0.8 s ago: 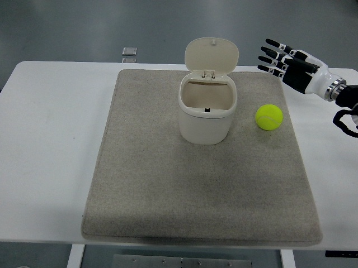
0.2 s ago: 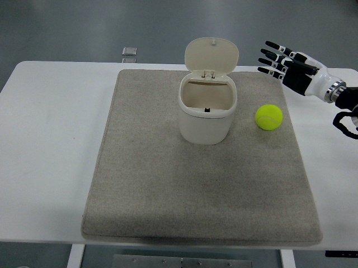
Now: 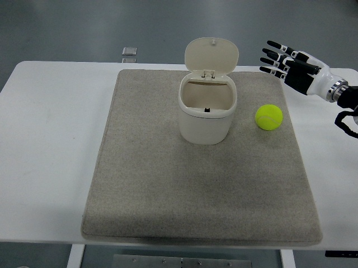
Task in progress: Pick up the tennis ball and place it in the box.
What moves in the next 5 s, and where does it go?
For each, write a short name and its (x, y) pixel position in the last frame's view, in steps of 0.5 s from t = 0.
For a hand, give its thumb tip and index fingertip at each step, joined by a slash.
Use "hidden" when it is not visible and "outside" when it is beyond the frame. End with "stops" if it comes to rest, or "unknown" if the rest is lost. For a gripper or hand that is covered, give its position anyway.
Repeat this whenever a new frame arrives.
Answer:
yellow tennis ball: (269, 117) (269, 117) (269, 117) (269, 117) (269, 117) (269, 117) (268, 117) (267, 117) (267, 116) (267, 115) (268, 104)
black and white robot hand: (286, 63)/(268, 42) (286, 69)/(269, 46) (278, 75)/(267, 52) (270, 89)/(266, 62) (276, 111)/(264, 80) (279, 124)/(263, 93) (270, 131)/(255, 100) (264, 130)/(250, 104) (262, 129)/(251, 110) (262, 127)/(251, 110) (263, 117)/(251, 100)

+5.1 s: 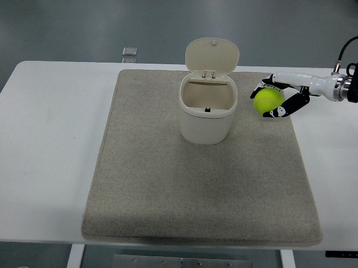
yellow tennis ball: (268, 102) (280, 83) (251, 83) (225, 80) (223, 84) (222, 86) (221, 87) (217, 98) (214, 109) stops
black and white robot hand: (263, 115)/(251, 97) (275, 99)/(260, 78) (248, 100)/(230, 79) (222, 98)/(204, 76) (219, 100)/(203, 79) (217, 102)/(202, 80) (217, 102)/(200, 74) (218, 106)/(197, 72) (229, 100)/(205, 63) (251, 65)/(231, 24) (273, 42)/(266, 8)

